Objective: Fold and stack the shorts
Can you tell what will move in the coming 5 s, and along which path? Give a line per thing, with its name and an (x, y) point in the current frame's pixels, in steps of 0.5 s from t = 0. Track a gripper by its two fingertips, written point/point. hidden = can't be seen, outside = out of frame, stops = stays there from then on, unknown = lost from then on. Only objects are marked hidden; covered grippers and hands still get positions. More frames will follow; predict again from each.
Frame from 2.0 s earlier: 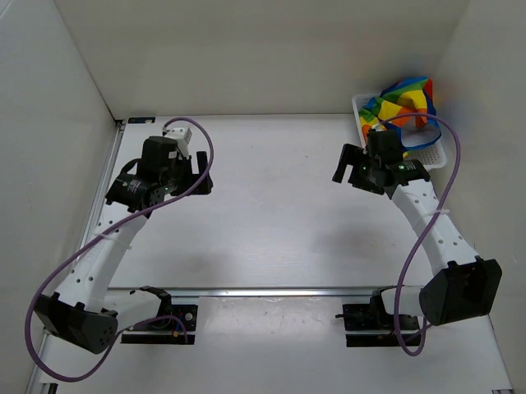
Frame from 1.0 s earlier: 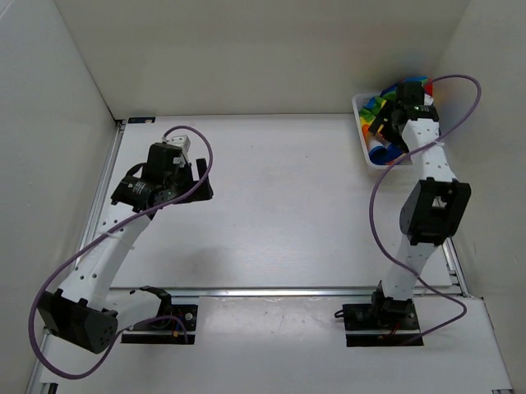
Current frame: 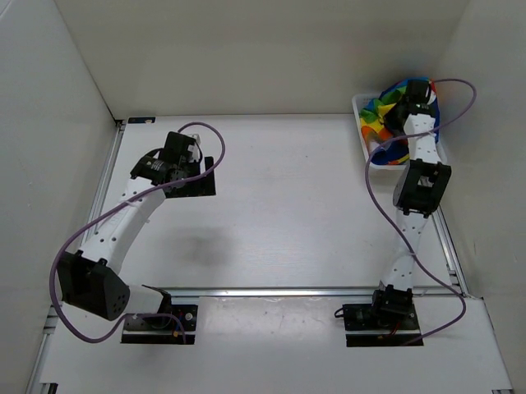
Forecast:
rainbow striped shorts: (399, 121) (370, 87) (288, 185) (277, 209) (275, 215) (275, 209) (273, 177) (261, 158) (261, 182) (261, 185) (264, 179)
robot's left gripper: (185, 194)/(213, 192) (170, 187)/(198, 179) (150, 182)/(177, 169) (180, 215)/(202, 203) (206, 210)/(216, 205) (214, 200)/(214, 200) (208, 145)/(208, 145) (189, 187)/(212, 176) (186, 207)/(192, 204) (185, 235)/(205, 222) (199, 198)/(200, 197)
robot's right gripper: (387, 122)/(387, 122) (359, 38)/(359, 38) (299, 129)/(324, 134) (319, 182)/(347, 188) (280, 251)/(309, 247) (255, 279)/(263, 274) (293, 180)/(293, 180) (326, 188)/(353, 185) (336, 219)/(340, 219) (322, 249)/(337, 252) (311, 252)/(333, 262)

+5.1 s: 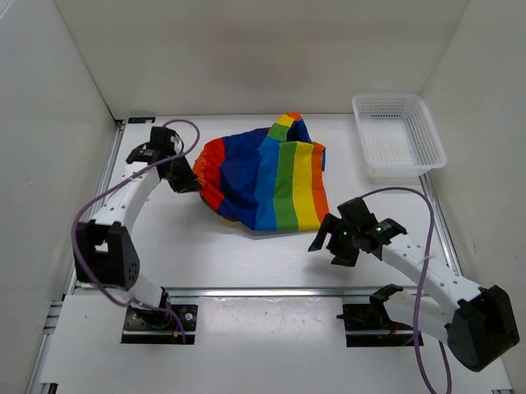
rainbow striped shorts: (265, 178) (262, 172) (261, 172) (260, 172) (258, 170) (258, 170) (258, 168) (260, 154) (271, 144) (265, 195) (265, 195)
robot's left gripper: (199, 189)/(200, 188) (199, 180)/(199, 180) (199, 177)/(199, 177) (199, 178)/(200, 178) (206, 156)/(206, 156) (209, 159)/(209, 159) (206, 161)/(207, 161) (199, 115)/(199, 114) (199, 169)/(202, 167) (191, 224)/(202, 216) (201, 267)/(220, 253)
robot's right gripper: (309, 249)/(330, 260) (292, 221)/(308, 233) (297, 170)/(313, 184) (313, 191)/(320, 196) (300, 212)/(314, 229) (296, 202)/(302, 211) (300, 203)/(300, 203) (336, 130)/(336, 130) (353, 153)/(353, 153) (344, 209)/(361, 219) (343, 233)/(359, 243)

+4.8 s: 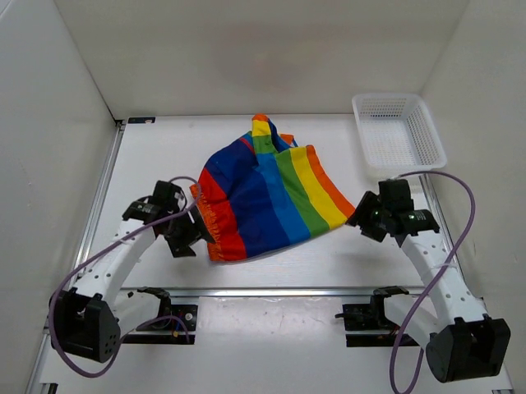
rainbow striped shorts: (265, 195) (265, 195) (267, 191) (273, 182) (271, 182) (264, 167) (266, 176) (266, 175) (265, 174) stops
robot's left gripper: (195, 253)/(214, 241) (207, 266)/(222, 255) (222, 254)/(222, 254) (224, 237)/(224, 236) (219, 237)/(220, 236) (210, 205)/(211, 205) (205, 216)/(206, 216) (208, 208)/(209, 208) stops
robot's right gripper: (347, 222)/(361, 231) (341, 233)/(356, 243) (340, 227)/(358, 240) (332, 221)/(346, 233) (326, 202)/(335, 209) (329, 183)/(329, 183) (332, 173)/(337, 177) (330, 208)/(346, 218) (322, 216)/(331, 223) (317, 201)/(327, 209) (312, 198)/(324, 205)

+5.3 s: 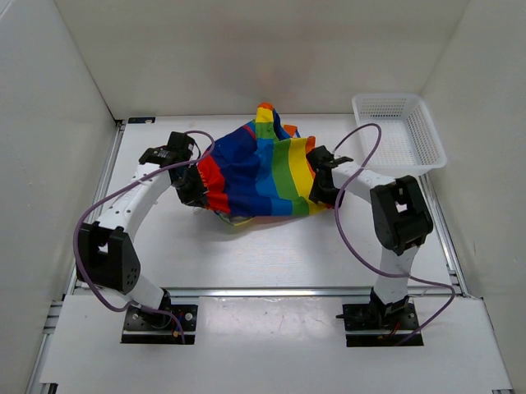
rainbow striped shorts: (261, 172) (261, 172) (259, 170) (258, 164) (258, 162) (272, 185) (279, 204) (278, 212) (278, 214) stops
robot's left gripper: (206, 205)/(207, 205) (206, 205)/(207, 204) (205, 205)/(206, 205) (202, 198)/(202, 198) (188, 124)/(189, 124) (170, 148)/(171, 148) (195, 157)/(196, 156) (187, 165)/(200, 154) (200, 160)/(213, 152) (205, 155)/(212, 152) (206, 169)/(206, 169)
robot's right gripper: (319, 202)/(334, 207) (315, 206)/(332, 213) (310, 202)/(314, 205) (320, 205)/(320, 205) (349, 114)/(349, 114) (411, 114)/(411, 114) (388, 92)/(388, 92) (319, 132)/(319, 132) (316, 133)/(316, 133) (316, 144)/(316, 144) (318, 146)/(318, 146)

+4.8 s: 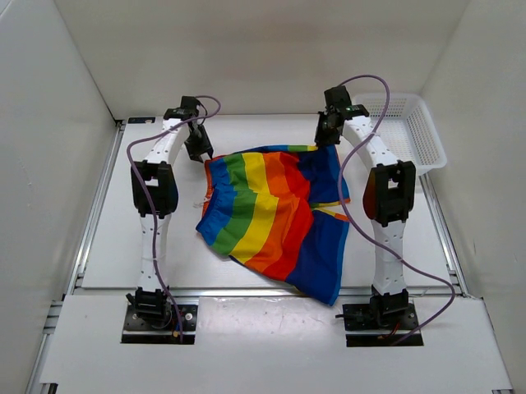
robot's left gripper: (203, 162)/(211, 158) (200, 176)/(217, 166) (205, 171)/(217, 165) (209, 189)/(224, 182) (208, 183)/(219, 177) (207, 181)/(208, 181) (194, 172)/(196, 171) (187, 166)/(200, 158) (201, 167)/(218, 155) (209, 170)/(219, 161) (213, 164)/(213, 164)

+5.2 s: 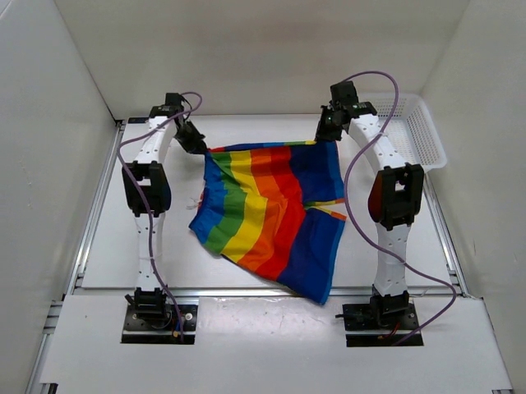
rainbow striped shorts: (270, 212) (265, 204) (265, 217) (267, 236) (270, 243) (266, 237) (248, 218) (246, 216) (242, 214) (243, 209) (252, 202)
robot's left gripper: (207, 153)/(207, 153) (198, 139)/(198, 139) (189, 169)/(189, 169) (174, 226)/(193, 213) (174, 225)/(196, 210) (204, 218)/(206, 217) (176, 203)/(178, 201) (172, 204)/(174, 203) (170, 205)/(172, 203) (172, 213)/(174, 211) (174, 218)/(192, 203)
robot's right gripper: (317, 139)/(317, 139) (318, 132)/(318, 132) (316, 199)/(316, 199) (302, 286)/(306, 284) (300, 274)/(326, 273) (307, 284)/(337, 286) (279, 246)/(308, 247) (293, 212)/(315, 223) (288, 238)/(303, 247) (306, 225)/(306, 225) (305, 218)/(322, 223)

